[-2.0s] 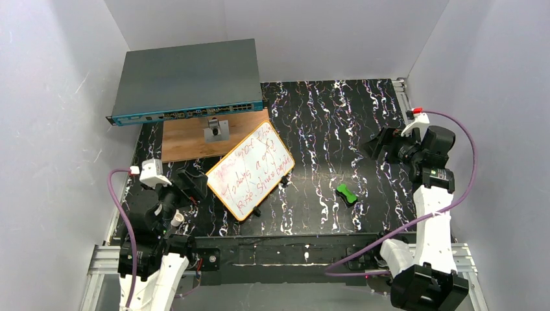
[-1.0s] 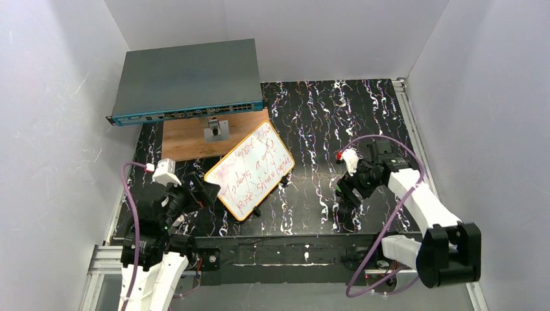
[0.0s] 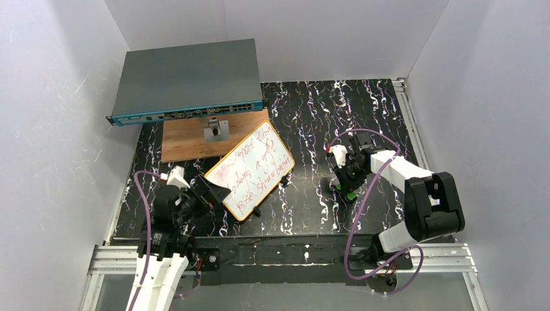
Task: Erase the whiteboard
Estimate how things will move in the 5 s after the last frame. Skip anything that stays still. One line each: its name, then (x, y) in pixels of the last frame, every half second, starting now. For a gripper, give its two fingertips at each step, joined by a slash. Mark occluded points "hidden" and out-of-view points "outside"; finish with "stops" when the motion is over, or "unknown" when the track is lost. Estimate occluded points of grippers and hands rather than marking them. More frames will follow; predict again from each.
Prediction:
yellow-framed whiteboard: (251, 170) (251, 170) (251, 170) (251, 170) (250, 170) (250, 170) (247, 166) (248, 162) (260, 165) (280, 174) (309, 179)
green and black eraser: (345, 193) (343, 193) (341, 192) (340, 192) (339, 192) (339, 192) (339, 191) (338, 189) (338, 186) (340, 185) (322, 179)
robot's left gripper: (214, 200)/(229, 189) (219, 192)/(230, 183) (222, 179)/(229, 175) (225, 188)/(233, 183) (226, 186)/(231, 184) (230, 195)/(234, 193) (233, 186)/(234, 186) (237, 185)/(237, 185) (238, 180)/(239, 180) (266, 196)/(267, 196) (290, 191)/(291, 192)
robot's right gripper: (344, 192)/(346, 190) (341, 192)/(342, 191) (339, 192)/(340, 191) (339, 192)/(339, 191) (338, 191)/(339, 190) (338, 192)/(339, 191) (337, 192)/(338, 191) (336, 188)/(337, 187) (333, 185)/(334, 184) (336, 185)/(337, 183) (315, 175)/(315, 173)

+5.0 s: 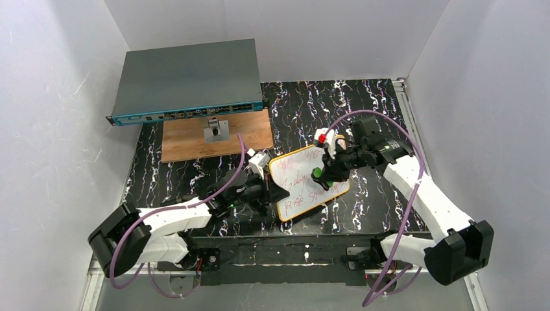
green and black eraser: (322, 179) (312, 176) (309, 173) (304, 175) (294, 171) (289, 168) (292, 165) (290, 166) (293, 163) (287, 173) (288, 163)
robot's right gripper: (320, 178)/(321, 176) (311, 175)/(311, 174) (308, 172)/(308, 170) (301, 177)/(302, 175) (296, 163)/(296, 161) (290, 171)/(290, 169) (295, 163)/(295, 161) (290, 165)/(290, 163) (295, 163)/(296, 162) (284, 169)/(284, 168) (288, 160)/(289, 159)

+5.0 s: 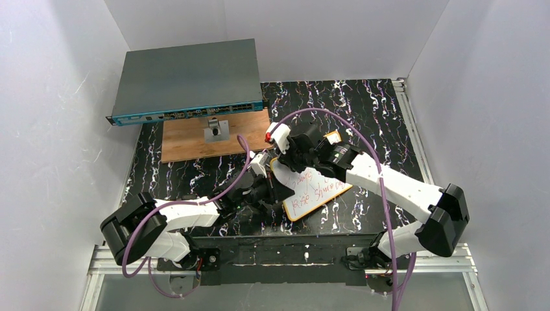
green and black eraser: (288, 163) (287, 164) (298, 162) (298, 174) (294, 170) (302, 168) (306, 162) (303, 168) (302, 168) (306, 168) (304, 176)
robot's right gripper: (288, 159)/(289, 157) (282, 164)/(283, 162) (301, 161)/(302, 160) (300, 166)/(301, 165) (295, 168)/(296, 167) (303, 162)/(304, 160) (301, 166)/(302, 165) (305, 170)/(306, 169) (302, 164)/(303, 162) (305, 175)/(306, 173) (306, 162)/(306, 161)

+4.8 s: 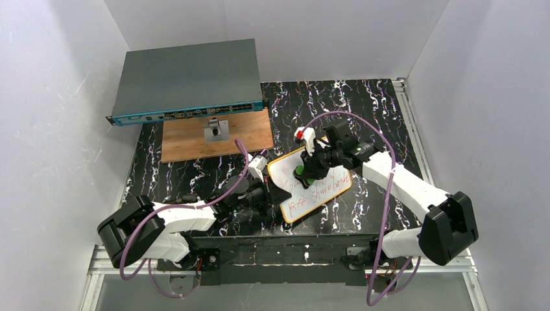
green and black eraser: (303, 176) (306, 176) (302, 175) (308, 174) (315, 164) (313, 165) (320, 164) (311, 162) (313, 169) (322, 159) (316, 166)
robot's right gripper: (302, 174)/(303, 173) (314, 161)/(315, 160) (300, 173)/(301, 172) (312, 159)/(313, 158) (306, 167)/(307, 165) (316, 166)/(317, 165) (314, 158)/(315, 157) (316, 170)/(317, 168) (317, 157)/(318, 156) (311, 167)/(311, 166) (323, 160)/(324, 159)

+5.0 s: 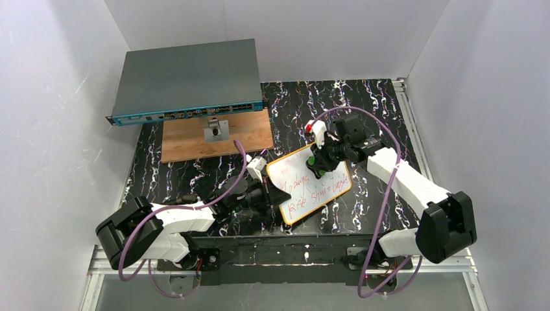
green and black eraser: (315, 168) (325, 164) (318, 158) (319, 170) (324, 155) (329, 154) (334, 158) (327, 159) (332, 165) (338, 154) (339, 153)
robot's right gripper: (314, 165)/(315, 164) (324, 163)/(325, 162) (316, 156)/(317, 155) (319, 170)/(319, 168) (324, 152)/(325, 150) (321, 160)/(322, 159) (332, 160)/(333, 159) (333, 152)/(334, 151) (326, 166)/(327, 165) (338, 156)/(339, 155) (334, 154)/(335, 153)

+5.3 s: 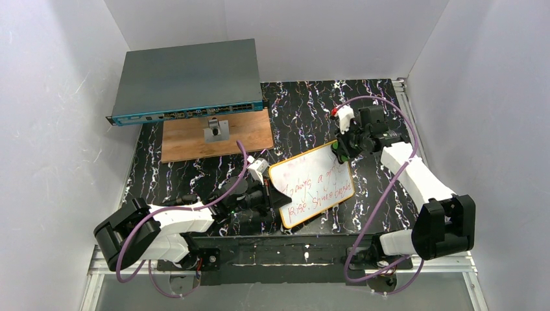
green and black eraser: (339, 152) (335, 164) (343, 156) (342, 154) (345, 161) (345, 156) (345, 156) (346, 165) (347, 175) (338, 157) (329, 172)
robot's right gripper: (339, 151)/(340, 150) (334, 164)/(335, 163) (343, 156)/(344, 155) (337, 154)/(338, 153) (345, 164)/(346, 163) (342, 147)/(343, 146) (347, 165)/(349, 164) (344, 148)/(345, 147) (346, 174)/(347, 173) (327, 156)/(328, 155) (336, 163)/(337, 162)

